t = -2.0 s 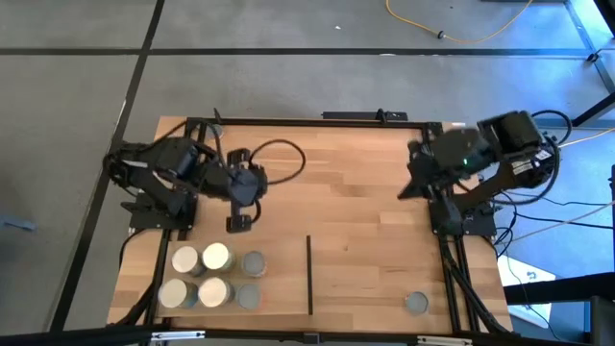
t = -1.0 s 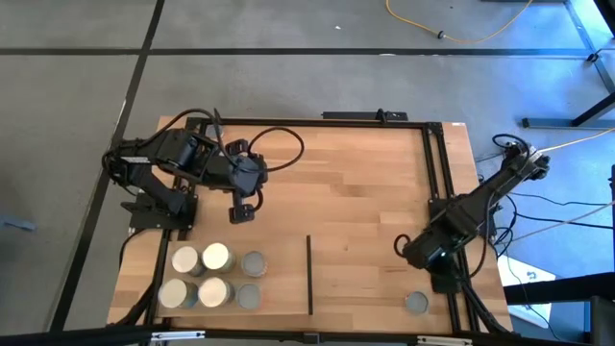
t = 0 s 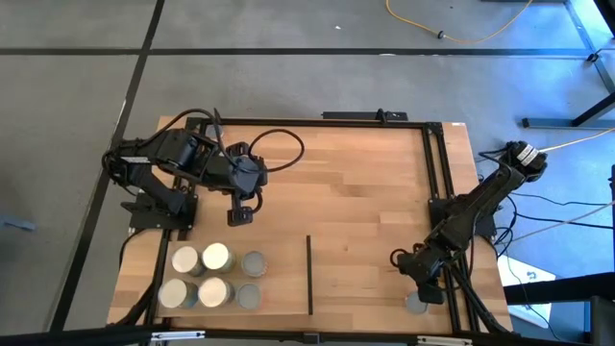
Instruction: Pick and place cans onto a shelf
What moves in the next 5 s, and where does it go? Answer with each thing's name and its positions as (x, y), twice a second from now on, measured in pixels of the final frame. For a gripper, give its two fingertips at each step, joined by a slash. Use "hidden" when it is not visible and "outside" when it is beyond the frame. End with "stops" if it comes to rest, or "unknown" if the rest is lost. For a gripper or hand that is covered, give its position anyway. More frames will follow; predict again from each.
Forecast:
light blue can with grey lid: (416, 303) (416, 303) (416, 303) (416, 303) (416, 303) (414, 304) (402, 298) (393, 283) (374, 269) (345, 253) (321, 231)
robot's left gripper: (261, 191)/(261, 191) (262, 191)/(262, 191) (262, 191)/(262, 191) (262, 191)/(262, 191) (262, 191)/(262, 191) (261, 191)/(261, 192) (261, 191)/(261, 192) (261, 192)/(261, 192) (260, 197)/(260, 197) (259, 202)/(259, 202) (258, 203)/(258, 203)
robot's right gripper: (420, 292)/(420, 286) (418, 293)/(417, 288) (416, 293)/(415, 288) (416, 293)/(416, 288) (419, 296)/(418, 291) (417, 295)/(417, 294) (406, 291)/(406, 291) (401, 274)/(401, 274) (385, 253)/(385, 252) (346, 256)/(346, 256) (320, 234)/(320, 233)

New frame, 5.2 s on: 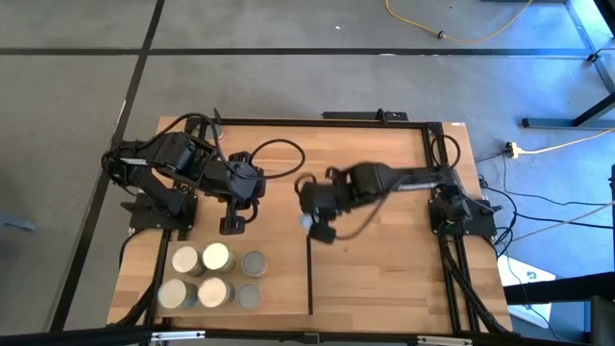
light blue can with grey lid: (311, 222) (305, 192) hidden hidden hidden (306, 196) stops
robot's left gripper: (258, 204)/(258, 204) (258, 203)/(258, 203) (258, 203)/(258, 203) (258, 203)/(258, 203) (258, 203)/(258, 203) (258, 205)/(258, 205) (260, 199)/(260, 200) (260, 197)/(260, 197) (274, 205)/(274, 205) (285, 190)/(285, 191) (290, 190)/(290, 193)
robot's right gripper: (316, 211)/(317, 211) (308, 183)/(308, 182) (304, 188)/(304, 187) (305, 190)/(305, 187) (305, 189)/(305, 186) (304, 179)/(304, 176) (312, 161)/(312, 157) (329, 147)/(329, 143) (346, 139)/(346, 134) (366, 134)/(367, 129) (374, 122)/(375, 117)

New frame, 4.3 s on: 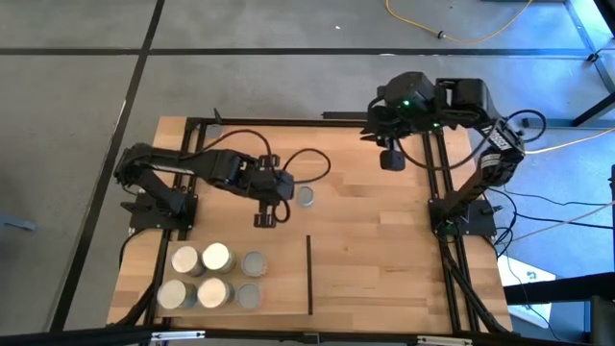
light blue can with grey lid: (306, 196) (306, 196) (306, 196) (306, 196) (306, 196) (306, 197) (307, 196) (311, 195) (318, 193) (321, 192) (324, 190)
robot's left gripper: (283, 196)/(283, 196) (290, 188)/(289, 191) (302, 198)/(301, 200) (301, 202)/(300, 204) (300, 198)/(299, 200) (304, 199)/(303, 201) (303, 201)/(302, 203) (313, 195)/(312, 197) (317, 192)/(316, 194) (319, 186)/(317, 189) (323, 194)/(321, 196)
robot's right gripper: (361, 140)/(360, 135) (370, 125)/(371, 120) (375, 122)/(376, 117) stops

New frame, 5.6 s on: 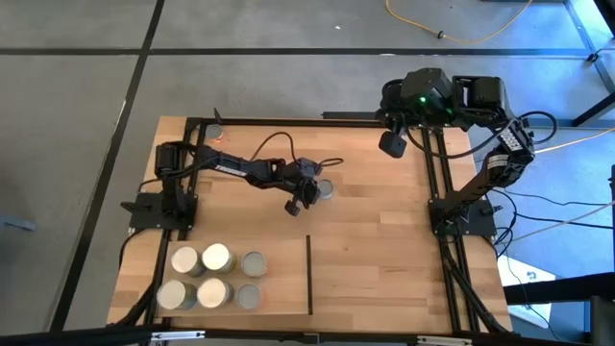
robot's left gripper: (321, 193)/(320, 195) (321, 192)/(320, 194) (321, 193)/(320, 195) (321, 191)/(319, 193) (320, 190)/(319, 192) (319, 190)/(318, 192) (317, 186)/(317, 186) (323, 182)/(323, 182) (317, 181)/(317, 181) (285, 230)/(285, 231) (272, 293)/(272, 293)
robot's right gripper: (375, 118)/(377, 114) (375, 118)/(377, 114) (375, 118)/(377, 114) (375, 118)/(377, 114) (375, 118)/(377, 114) (375, 118)/(377, 114) (375, 118)/(377, 114) (375, 119)/(376, 115) (373, 132)/(373, 127) (376, 147)/(375, 141) (376, 156)/(375, 150)

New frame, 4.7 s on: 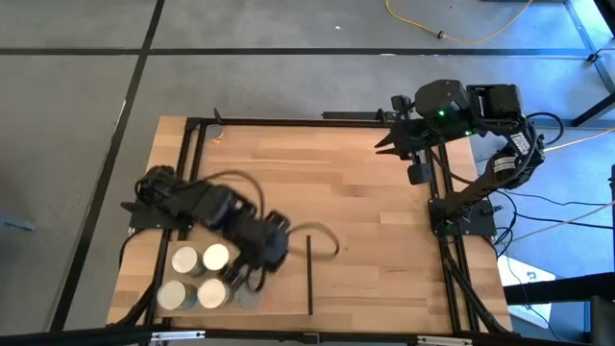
robot's left gripper: (271, 261)/(270, 261) (277, 307)/(276, 308) (291, 302)/(291, 302) (293, 306)/(293, 307) (291, 308)/(291, 309) (286, 303)/(286, 304) (288, 301)/(288, 302) (289, 300)/(288, 302) (293, 275)/(293, 275) (266, 195)/(266, 196) (222, 135)/(222, 135)
robot's right gripper: (376, 153)/(375, 148) (376, 155)/(374, 150) (380, 177)/(377, 172) (383, 184)/(380, 179) (383, 184)/(380, 179) (383, 184)/(380, 179) (383, 183)/(379, 179) (383, 183)/(379, 179) (382, 183)/(379, 178) (376, 172)/(374, 168) (367, 156)/(365, 151)

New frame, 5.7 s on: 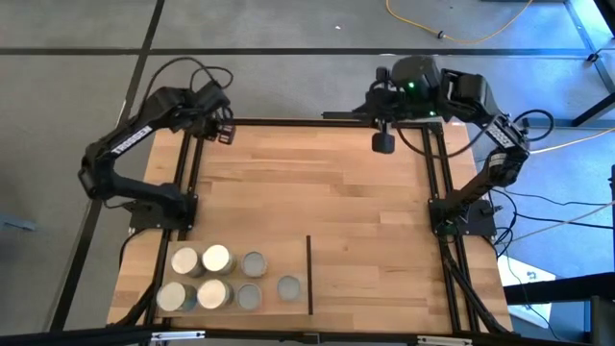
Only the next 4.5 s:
robot's left gripper: (209, 131)/(213, 132) (212, 139)/(216, 140) (209, 133)/(213, 134) (214, 138)/(217, 138) (218, 138)/(218, 138) (209, 137)/(209, 137) (216, 148)/(216, 148) (226, 158)/(226, 158) (224, 138)/(224, 138) (214, 136)/(214, 136)
robot's right gripper: (352, 119)/(352, 115) (345, 106)/(345, 102) (303, 103)/(303, 99) (297, 111)/(297, 107) (297, 111)/(297, 107) (297, 111)/(297, 107) (297, 111)/(297, 107) (296, 108)/(296, 105) (279, 129)/(279, 126) (270, 154)/(269, 151)

